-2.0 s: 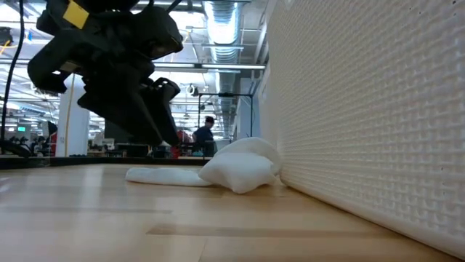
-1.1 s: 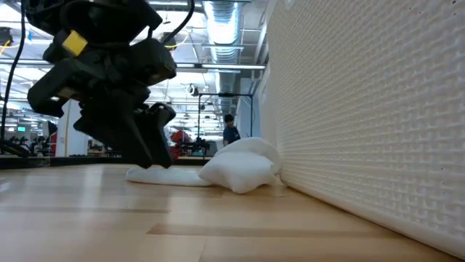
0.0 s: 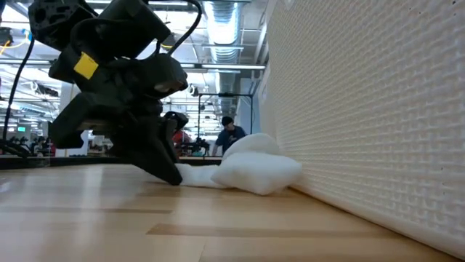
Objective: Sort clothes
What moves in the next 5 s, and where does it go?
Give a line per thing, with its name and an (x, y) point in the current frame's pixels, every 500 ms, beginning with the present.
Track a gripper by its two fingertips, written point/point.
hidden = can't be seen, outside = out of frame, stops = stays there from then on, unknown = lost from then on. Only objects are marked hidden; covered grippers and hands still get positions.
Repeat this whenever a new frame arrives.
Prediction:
white sock: (241, 167) (224, 153) (227, 81) (231, 9) (248, 38) (266, 67) hidden hidden hidden hidden hidden
robot's left gripper: (174, 196)/(172, 197) (182, 119)/(182, 119) outside outside outside (296, 30)/(296, 30) (290, 53)/(291, 53) (284, 65)/(286, 64) (274, 33)/(275, 30) outside outside

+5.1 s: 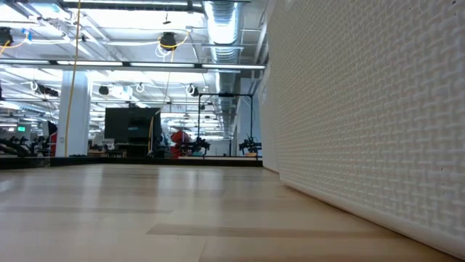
white woven basket: (291, 116) (291, 116) (291, 116) (291, 116) (291, 116) (290, 116) (289, 115) (289, 114) (284, 114) (279, 113) (278, 113)
robot's left gripper: outside (277, 39)/(272, 35) (306, 64)/(300, 59) (308, 72)/(305, 71) (299, 20)/(299, 20) outside (286, 58)/(280, 48) (279, 82)/(273, 73) (262, 76)/(261, 76) (256, 42)/(256, 42) (237, 25)/(233, 17)

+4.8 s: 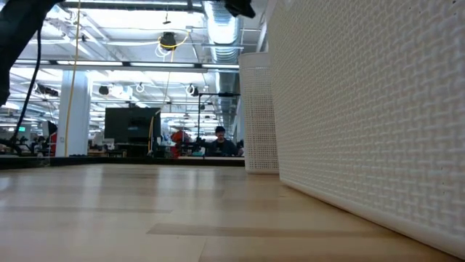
robot's left gripper: (254, 18)/(252, 14) (224, 33)/(219, 23) (225, 25)/(218, 14) (224, 24)/(217, 14) (222, 24)/(215, 14) (222, 23)/(215, 13) (221, 21)/(213, 11) (220, 16)/(211, 5) (221, 16)/(213, 4) outside outside
robot's right gripper: outside (288, 38)/(290, 51) (267, 92)/(271, 104) (263, 84)/(263, 85) (258, 70)/(261, 81) (240, 82)/(242, 90) (252, 29)/(252, 29) outside outside outside outside

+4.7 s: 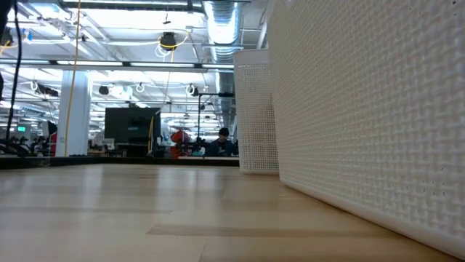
robot's left gripper: outside outside outside outside outside (68, 29)/(55, 16) (68, 32)/(56, 19) (67, 32)/(55, 19) (66, 31)/(53, 18) stops
robot's right gripper: outside outside outside outside outside outside outside (437, 18)/(443, 24) outside outside outside

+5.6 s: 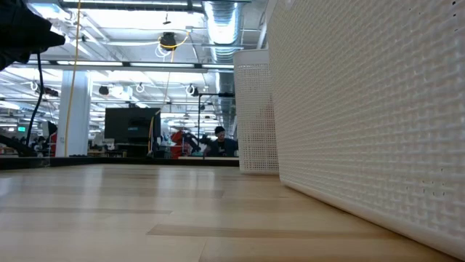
white woven basket: (273, 111) (273, 111) (270, 112) (255, 114) (252, 114) (252, 114) (250, 114) (244, 114) (240, 115) stops
white woven basket: (373, 111) (372, 111) (366, 116) (357, 119) stops
robot's left gripper: (63, 37)/(49, 24) (62, 40)/(47, 28) (61, 41)/(46, 28) (62, 41)/(46, 28) (63, 40)/(48, 28) (61, 42)/(46, 30) (60, 45)/(44, 33) (58, 47)/(41, 34) (58, 47)/(41, 35) (46, 58)/(23, 49) (27, 72)/outside
robot's right gripper: (432, 7)/(422, 23) outside (453, 52)/(457, 64) (421, 64)/(424, 78) (399, 43)/(403, 52) (382, 51)/(387, 58) (374, 77)/(379, 83) (381, 83)/(389, 86) (371, 118)/(378, 121) stops

